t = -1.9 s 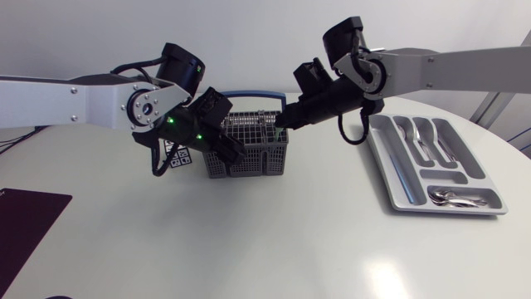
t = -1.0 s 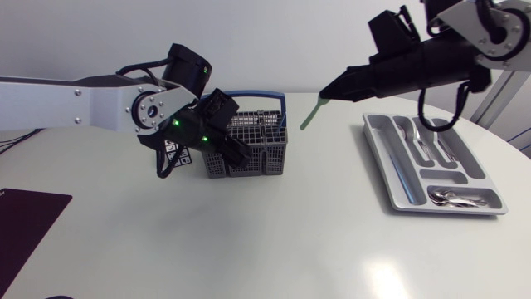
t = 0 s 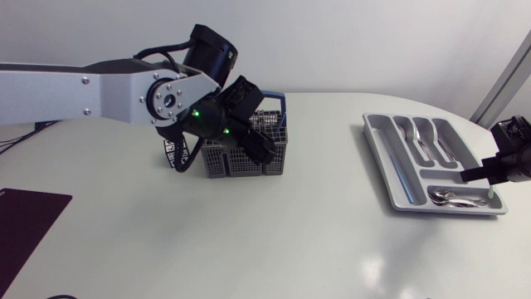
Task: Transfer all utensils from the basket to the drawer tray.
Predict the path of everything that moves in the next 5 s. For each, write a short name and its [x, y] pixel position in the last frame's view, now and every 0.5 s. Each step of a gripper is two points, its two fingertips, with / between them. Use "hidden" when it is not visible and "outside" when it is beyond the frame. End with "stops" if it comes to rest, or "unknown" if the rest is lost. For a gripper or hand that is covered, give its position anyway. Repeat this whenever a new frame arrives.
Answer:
light green utensil: [491, 188] [465, 201] stops
robot's left gripper: [261, 138]/[278, 152] [266, 138]/[283, 152] [275, 119]/[293, 133] [280, 120]/[296, 131] [283, 120]/[295, 128] [286, 121]/[292, 126] [289, 120]/[290, 121] [292, 118]/[292, 118] [288, 110]/[291, 113] [283, 112]/[293, 119] [279, 117]/[289, 125]
robot's right gripper: [482, 175]/[483, 175] [457, 194]/[472, 190] [439, 184]/[475, 175] [414, 178]/[449, 168] [405, 175]/[440, 165] [402, 176]/[436, 166] [402, 175]/[435, 165] [402, 174]/[435, 165] [400, 177]/[434, 167] [398, 178]/[431, 168] [396, 180]/[428, 170]

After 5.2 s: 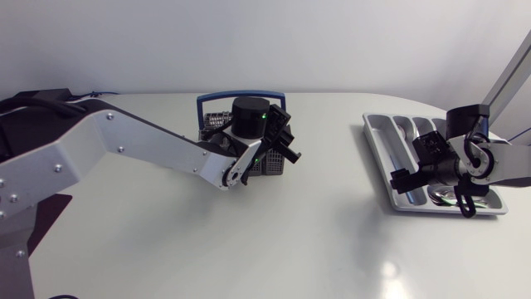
blue straw: hidden hidden hidden hidden hidden [282, 120] [284, 126] [285, 132] [287, 137] [286, 138] [314, 139]
robot's left gripper: [282, 116]/[291, 124] [285, 112]/[288, 114] [286, 112]/[287, 112] [290, 91]/[290, 91] [292, 80]/[292, 80] [293, 78]/[293, 78] [289, 87]/[289, 87] [293, 96]/[294, 96] [292, 95]/[293, 95] [292, 96]/[293, 96] [286, 76]/[302, 74]
robot's right gripper: [394, 182]/[426, 172] [392, 183]/[424, 173] [391, 183]/[423, 173] [391, 186]/[422, 176] [392, 184]/[424, 174] [364, 170]/[393, 155] [314, 157]/[337, 138] [283, 154]/[302, 140] [284, 152]/[292, 147] [285, 156]/[286, 155] [286, 164]/[287, 164]

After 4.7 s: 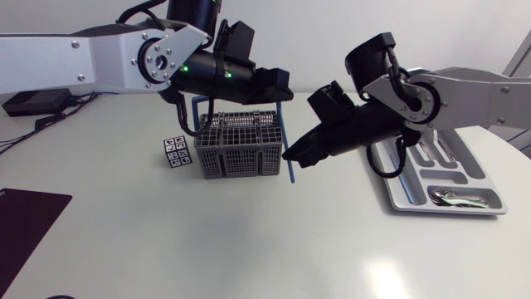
blue straw: [285, 139] [334, 139] [380, 146] [403, 165] [397, 180] stops
robot's left gripper: [290, 95]/[296, 94] [263, 61]/[281, 58] [222, 70]/[241, 70] [193, 110]/[210, 114] [175, 125]/[192, 129] [174, 137]/[190, 141] [180, 138]/[195, 142] [189, 137]/[204, 141] [190, 142]/[206, 147] [189, 144]/[205, 150] [182, 135]/[201, 141]
robot's right gripper: [284, 158]/[284, 158] [307, 166]/[308, 165] [387, 163]/[387, 163] [402, 175]/[403, 175] [384, 169]/[402, 167] [316, 147]/[335, 142] [286, 136]/[296, 134] [286, 141]/[292, 140] [290, 151]/[295, 150] [292, 152]/[297, 150] [292, 160]/[302, 156]

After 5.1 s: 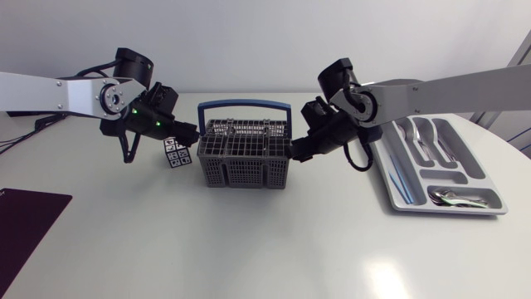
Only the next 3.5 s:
robot's left gripper: [180, 132]/[200, 138] [156, 120]/[184, 128] [118, 100]/[156, 113] [96, 111]/[141, 127] [89, 128]/[137, 144] [72, 145]/[122, 154] [67, 166]/[115, 171] [68, 182]/[113, 185]
robot's right gripper: [292, 159]/[304, 155] [313, 149]/[340, 136] [360, 135]/[397, 120] [391, 145]/[435, 132] [410, 166]/[458, 153] [417, 175]/[468, 166] [419, 183]/[468, 180] [419, 185]/[466, 185]

